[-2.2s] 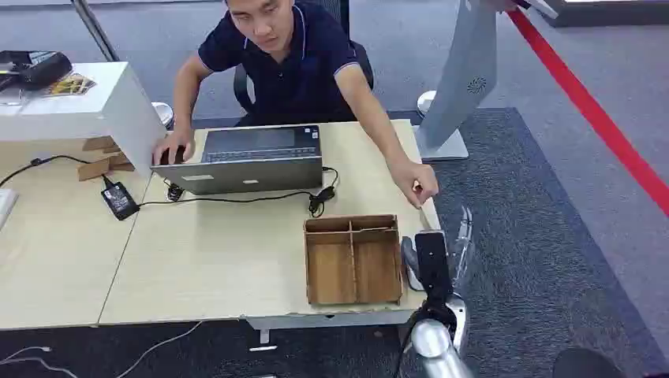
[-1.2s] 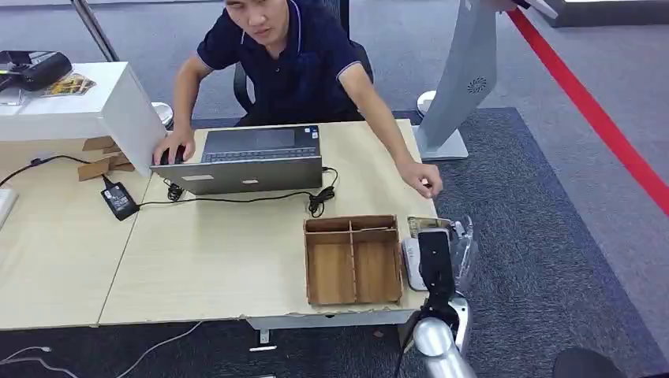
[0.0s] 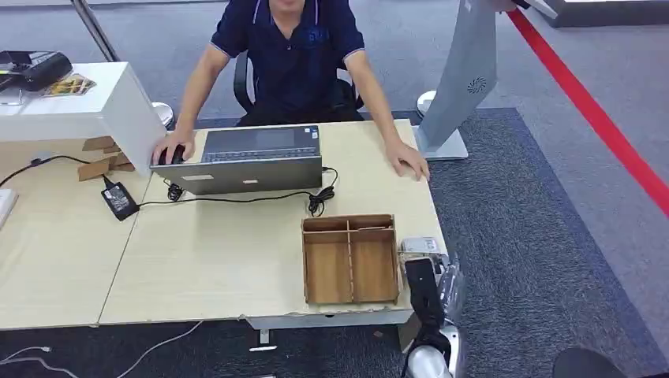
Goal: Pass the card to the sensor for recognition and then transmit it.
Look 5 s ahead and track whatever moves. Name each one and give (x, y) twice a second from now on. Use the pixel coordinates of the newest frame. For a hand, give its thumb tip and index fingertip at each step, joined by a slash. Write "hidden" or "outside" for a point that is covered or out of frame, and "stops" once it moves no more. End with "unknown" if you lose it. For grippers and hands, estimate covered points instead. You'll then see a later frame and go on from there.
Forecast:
yellow-brown printed card: (420, 261) (419, 267) (419, 266) (426, 250) (438, 220) (440, 196) (428, 182) (413, 181) (411, 172) (412, 163) (412, 156)
robot hand: (426, 261)/(435, 256) (424, 267)/(433, 262) (424, 266)/(433, 261) (431, 251)/(440, 246) (444, 223)/(454, 217) (445, 199)/(457, 193) (432, 183)/(448, 177) (413, 184)/(422, 170) (393, 195)/(428, 165) (379, 209)/(434, 167) (378, 223)/(423, 180)
human hand on the right: (401, 174)/(419, 179) (401, 173)/(419, 178) (401, 173)/(419, 178) (402, 174)/(419, 179) (402, 170)/(419, 179) (403, 163)/(420, 179) (406, 169)/(419, 175) (390, 171)/(404, 175) (397, 168)/(412, 175) (406, 164)/(422, 171) (408, 160)/(422, 162)

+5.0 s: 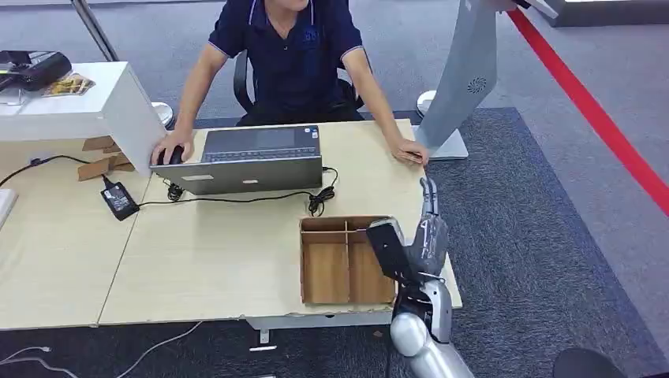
yellow-brown printed card: (412, 156) (409, 167) stops
robot hand: (378, 223)/(423, 180) (370, 233)/(410, 181) (369, 237)/(407, 185) (366, 242)/(403, 190) (361, 242)/(397, 189) stops
human hand on the right: (408, 160)/(422, 162) (403, 167)/(420, 175) stops

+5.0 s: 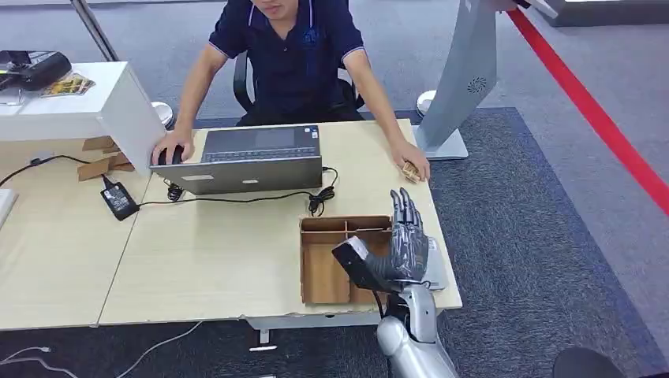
robot hand: (359, 242)/(393, 191) (360, 242)/(394, 191) (361, 241)/(394, 191) (361, 241)/(395, 191) (361, 240)/(395, 191) (361, 240)/(394, 193) (361, 239)/(394, 192) (364, 237)/(397, 190) (373, 233)/(404, 186) (375, 232)/(407, 186) (373, 234)/(402, 189)

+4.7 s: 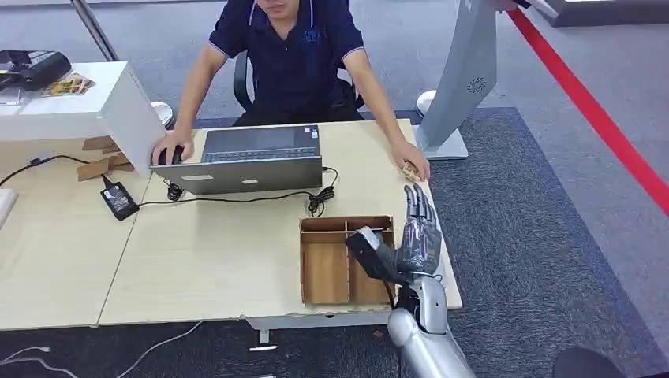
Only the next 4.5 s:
yellow-brown printed card: (410, 169) (410, 169) (410, 169) (410, 169) (410, 169) (410, 169) (410, 169) (410, 169) (407, 165) (393, 147)
beige patterned card: (371, 233) (371, 233) (371, 233) (371, 233) (371, 233) (371, 230) (370, 230) (373, 219) (378, 208) (379, 206)
robot hand: (375, 232)/(407, 186) (371, 236)/(399, 191) (371, 235)/(387, 204) (371, 235)/(385, 206) (373, 233)/(380, 218) (376, 230)/(377, 223) (376, 229)/(376, 223) (384, 226)/(380, 218) (392, 218)/(389, 209) (393, 215)/(390, 207)
human hand on the right: (402, 167)/(421, 178) (402, 167)/(421, 178) (402, 167)/(421, 178) (402, 167)/(421, 178) (402, 167)/(421, 178) (402, 167)/(421, 178) (402, 167)/(421, 178) (402, 167)/(421, 178) (401, 162)/(417, 172) (392, 144)/(398, 149)

